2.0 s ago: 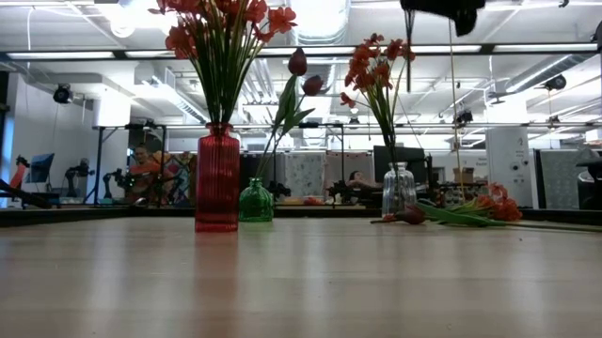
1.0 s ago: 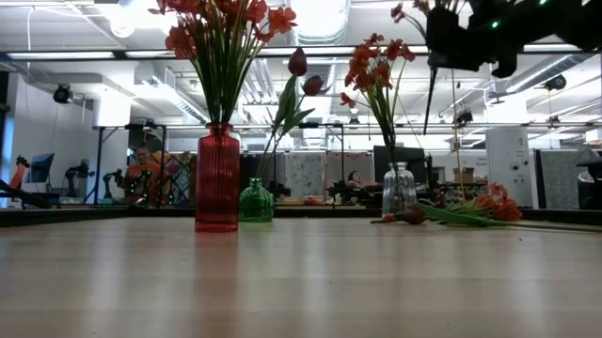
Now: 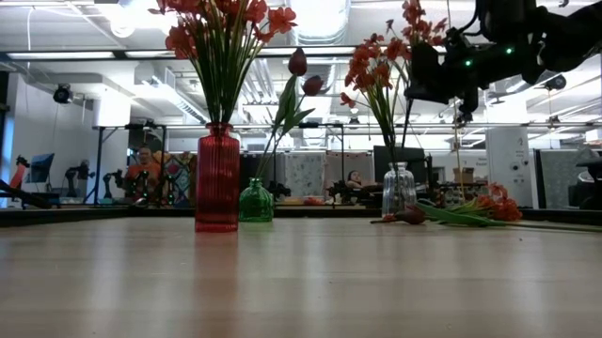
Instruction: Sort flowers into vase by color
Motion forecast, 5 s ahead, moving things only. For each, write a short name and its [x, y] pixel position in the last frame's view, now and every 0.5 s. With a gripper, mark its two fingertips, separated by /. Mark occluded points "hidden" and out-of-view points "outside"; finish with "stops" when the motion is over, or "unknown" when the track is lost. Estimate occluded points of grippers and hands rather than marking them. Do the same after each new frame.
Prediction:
red flower bunch: [415, 69] [410, 77] [404, 85] [396, 106] [390, 127] stops
dark red tulip: [484, 220] [484, 220] [484, 220] [484, 220] [484, 220] [484, 220] [484, 220] [484, 220] [484, 220] [482, 220] [478, 206]
robot's right gripper: [404, 94]/[405, 94] [403, 98]/[404, 98] [398, 106]/[398, 106] [394, 111]/[400, 114] [403, 120]/[412, 124] [412, 124]/[420, 130] [437, 140]/[445, 146] [462, 178]/[472, 182] [467, 228]/[478, 226] [468, 231]/[471, 230] [464, 211]/[464, 211]

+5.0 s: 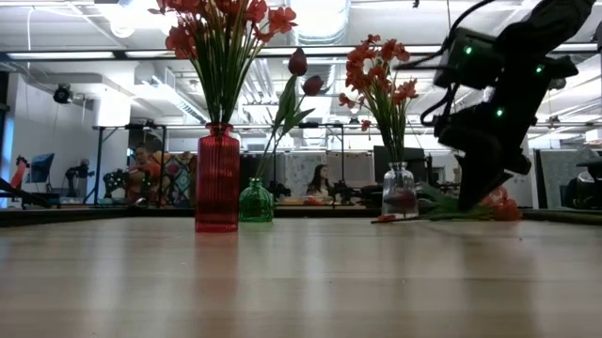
dark red tulip: [478, 206] [480, 139] hidden [473, 5] [415, 4] [357, 2] hidden hidden hidden hidden hidden
robot's right gripper: [464, 211]/[464, 211] [472, 145]/[472, 145] outside outside outside outside outside outside outside outside outside

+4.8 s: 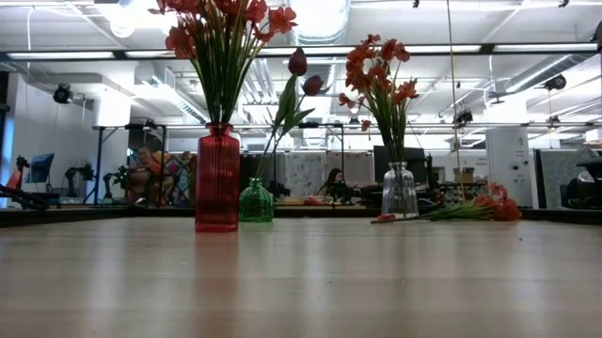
dark red tulip: hidden hidden hidden hidden [227, 44] [233, 70] [238, 85] [242, 92] [245, 100] [243, 111] [229, 133]
robot's left gripper: outside outside outside [234, 25]/[234, 25] [236, 63]/[236, 63] [237, 79]/[237, 79] [246, 93]/[246, 93] [250, 105]/[250, 105] [251, 106]/[251, 106] [251, 111]/[251, 111] [251, 115]/[252, 113]
robot's right gripper: outside outside outside outside/[365, 12] [381, 6]/[368, 23] stops

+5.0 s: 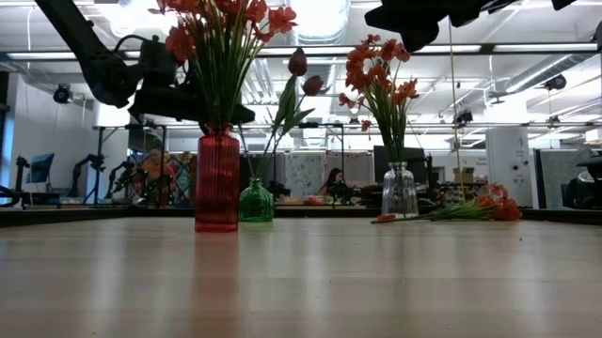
robot's left gripper: [251, 115]/[252, 113] [243, 118]/[243, 112] [218, 137]/[222, 129] [217, 127]/[221, 119] [222, 119]/[226, 111] [219, 117]/[222, 109] [188, 129]/[191, 123] [170, 131]/[176, 122] [170, 107]/[178, 90] [179, 87]/[184, 68] [159, 75]/[163, 57]
robot's right gripper: [380, 3]/[366, 20] [382, 11]/[369, 29] [375, 22]/[364, 39] [370, 35]/[362, 50] [366, 40]/[359, 55] [367, 43]/[360, 58] [368, 46]/[362, 61] [380, 71]/[375, 86] [406, 143]/[414, 150] [436, 173]/[441, 172] [452, 195]/[455, 188]

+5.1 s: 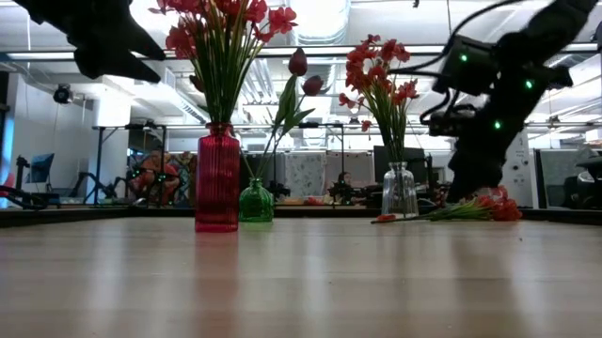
red flower bunch: [463, 210] [463, 210] [463, 210] [463, 210] [463, 210] [461, 210] [454, 211] [447, 211] stops
robot's left gripper: [158, 77]/[163, 59] [162, 71]/[164, 53] [157, 65]/[157, 45] [158, 65]/[157, 46] [157, 66]/[157, 47] [157, 65]/[157, 46] [157, 65]/[157, 46] [157, 65]/[157, 46] [157, 65]/[157, 46] [157, 65]/[157, 45] [159, 46]/[157, 24]
robot's right gripper: [450, 201]/[453, 193] [440, 190]/[450, 185] [400, 167]/[409, 172] [388, 175]/[388, 175] [390, 205]/[390, 205] [383, 212]/[383, 212] [383, 220]/[383, 220] [375, 225]/[375, 225] [381, 230]/[381, 230] [412, 199]/[413, 199] [396, 228]/[396, 228]

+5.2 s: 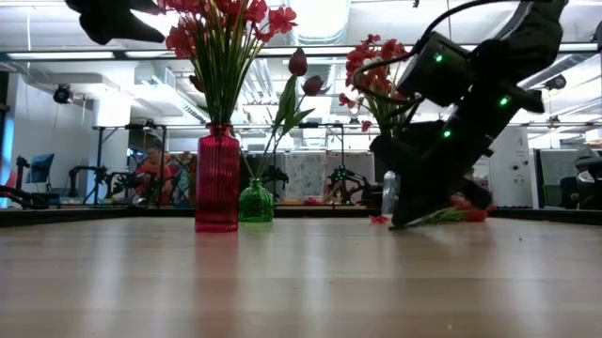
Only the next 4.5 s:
red flower bunch: [449, 212] [454, 210] [454, 210] [453, 210] [451, 210] [452, 210] [470, 214] [487, 211] [495, 185] [475, 116]
robot's left gripper: [161, 37]/[158, 14] [164, 34]/[163, 16] [165, 33]/[164, 15] [165, 33]/[164, 16] [165, 33]/[164, 16] [165, 33]/[164, 16] [165, 33]/[164, 16] [165, 39]/[164, 22] [163, 47]/[164, 25] outside
robot's right gripper: [399, 232]/[399, 232] [481, 205]/[481, 205] [470, 185]/[471, 185] [448, 213]/[473, 215] [430, 217]/[465, 221] [445, 225]/[467, 227] [478, 226]/[486, 226] [499, 226]/[499, 226] [556, 175]/[557, 175] [580, 106]/[580, 107]

